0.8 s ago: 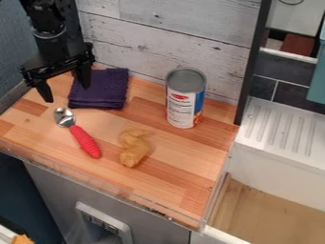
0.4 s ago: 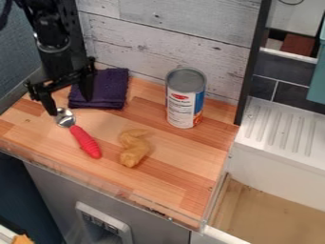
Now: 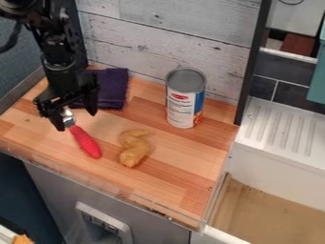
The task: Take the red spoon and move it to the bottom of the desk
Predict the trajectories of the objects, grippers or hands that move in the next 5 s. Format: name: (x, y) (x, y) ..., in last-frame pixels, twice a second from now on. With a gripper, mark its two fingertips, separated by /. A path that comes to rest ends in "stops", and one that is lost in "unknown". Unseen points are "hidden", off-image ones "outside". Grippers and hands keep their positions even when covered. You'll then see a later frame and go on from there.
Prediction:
red-handled spoon: (78, 133) (78, 133) (83, 136) (87, 136) (124, 139) (177, 157) (195, 175) (184, 174) (159, 167) (129, 154) (105, 138)
toy chicken wing: (135, 148) (135, 148) (135, 148) (135, 148) (135, 148) (135, 148) (135, 148) (132, 147) (111, 141) (91, 130) (80, 120)
black robot gripper: (61, 130)/(93, 115) (71, 141)/(101, 127) (78, 145)/(100, 134) (83, 146)/(97, 137) (119, 150)/(132, 139) (171, 168)/(184, 155) (189, 185)/(203, 173) (180, 184)/(193, 171) (155, 176)/(166, 163) (127, 163)/(137, 149) (105, 147)/(114, 134)

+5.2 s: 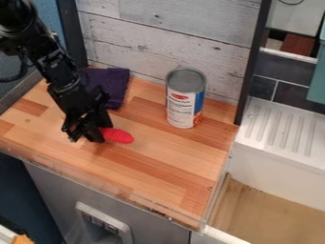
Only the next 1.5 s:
red-handled spoon: (100, 132) (94, 131) (75, 133) (71, 141)
black robot gripper: (100, 142)/(109, 128) (95, 140)/(103, 127) (76, 143)/(84, 129) (69, 149)/(80, 136)

